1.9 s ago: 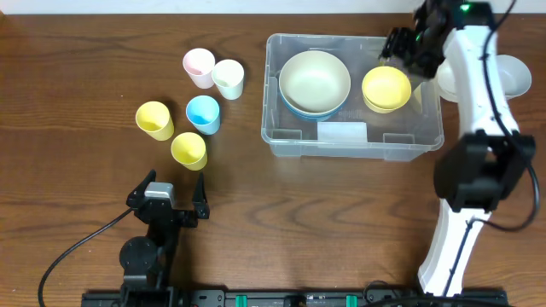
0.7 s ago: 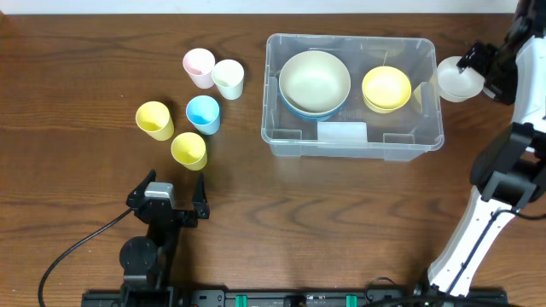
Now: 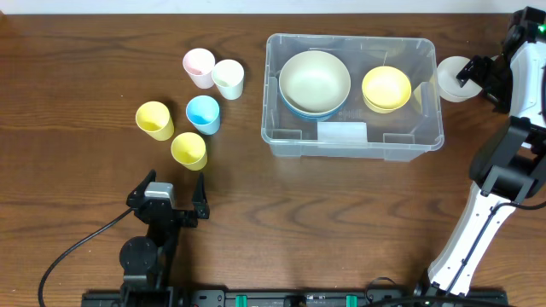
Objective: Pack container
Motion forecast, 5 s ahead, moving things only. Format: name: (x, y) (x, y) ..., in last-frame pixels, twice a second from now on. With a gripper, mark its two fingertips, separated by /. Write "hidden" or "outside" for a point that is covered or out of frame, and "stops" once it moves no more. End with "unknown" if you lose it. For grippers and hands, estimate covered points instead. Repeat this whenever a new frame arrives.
small white bowl: (460, 79) (460, 79) (459, 80) (457, 84) (461, 100) (497, 65) (428, 19) (413, 35) (398, 52) (391, 67) (389, 76)
robot's right gripper: (463, 85)/(494, 107) (459, 85)/(491, 106) (455, 89)/(488, 109) (463, 103)/(477, 112) (477, 116)/(477, 116) (521, 74)/(521, 74) (441, 27)/(441, 27) (402, 60)/(402, 60) (410, 64)/(410, 64) (413, 77)/(413, 77) (416, 77)/(416, 77)

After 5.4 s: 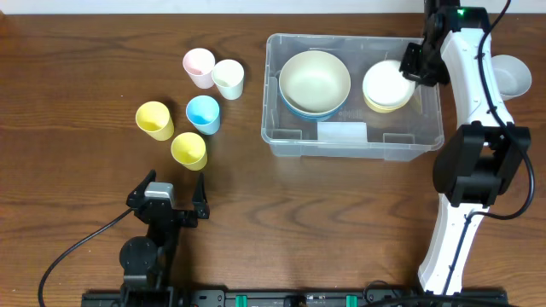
small grey bowl: (508, 78) (508, 78) hidden hidden hidden (503, 78) (503, 87) (503, 95) (502, 95) (498, 27) (418, 29)
robot's right gripper: (410, 80)/(418, 82) (398, 78)/(419, 84) (426, 21)/(470, 35) (517, 63)/outside (513, 84)/(544, 112) (507, 88)/(537, 115) (505, 92)/(535, 119) (512, 112)/(521, 120) (517, 117)/(517, 117) (538, 24)/(538, 24) (421, 42)/(421, 42)

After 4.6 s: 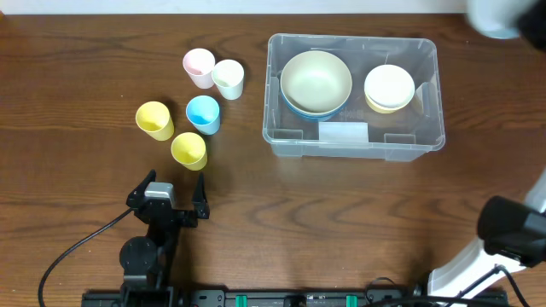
small grey bowl: (497, 10) (398, 33) (397, 47) (394, 60) (393, 69) (394, 81) (394, 85) stops
robot's right gripper: (505, 15)/(505, 15) (414, 48)/(414, 48) (411, 66)/(411, 66) (415, 71)/(415, 71) (412, 78)/(413, 78) (397, 78)/(425, 86) (387, 69)/(419, 80) (453, 26)/(498, 53) (505, 84)/outside (486, 160)/(518, 201) (470, 191)/(491, 234)

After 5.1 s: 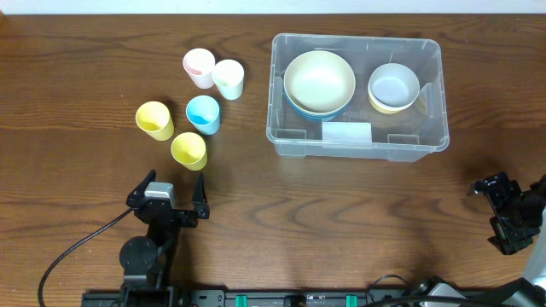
yellow cup: (189, 151) (189, 151) (189, 151) (189, 151) (189, 151) (189, 151) (189, 151) (191, 151) (189, 161) (181, 159) (215, 123)
robot's left gripper: (156, 171)/(200, 175) (156, 171)/(200, 175) (159, 163)/(206, 175) (158, 151)/(203, 150) (159, 163)/(198, 145) (152, 164)/(186, 139) (156, 170)/(189, 148) (161, 177)/(191, 157) (176, 172)/(177, 172) (170, 171)/(171, 171) (181, 128)/(182, 128)

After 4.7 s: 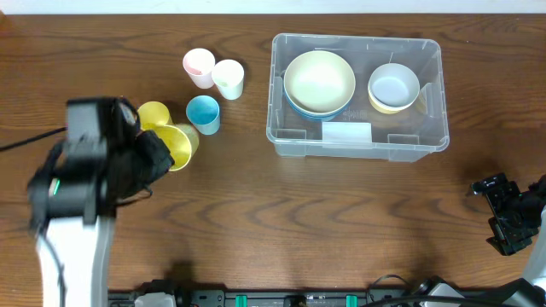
yellow cup: (175, 147) (249, 102) (298, 101) (301, 105) (301, 110) (298, 116) (299, 118) (301, 117) (306, 124) (308, 129) (307, 129)
robot's left gripper: (163, 153)/(164, 152) (228, 100)/(229, 100) (287, 104)/(288, 104) (289, 104)/(290, 104) (288, 112)/(289, 112) (281, 124)/(282, 124) (286, 116)/(287, 116) (289, 115)/(290, 115) (285, 119)/(290, 119) (277, 113)/(299, 115) (194, 69)/(229, 63)

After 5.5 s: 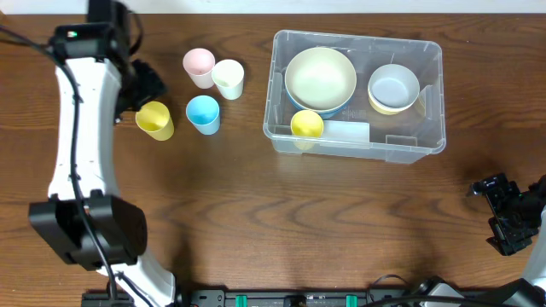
yellow cup: (154, 120) (155, 121) (156, 124) (155, 118) (172, 76) (281, 86) (311, 107) (307, 112) (304, 116) (304, 120) (306, 124)
robot's left gripper: (123, 118)/(152, 98) (125, 137)/(152, 118) (138, 144)/(157, 132) (147, 139)/(148, 139) (148, 75)/(149, 75) (275, 88)/(276, 88) (295, 106)/(296, 107) (291, 112)/(292, 112) (287, 114)/(288, 114) stops

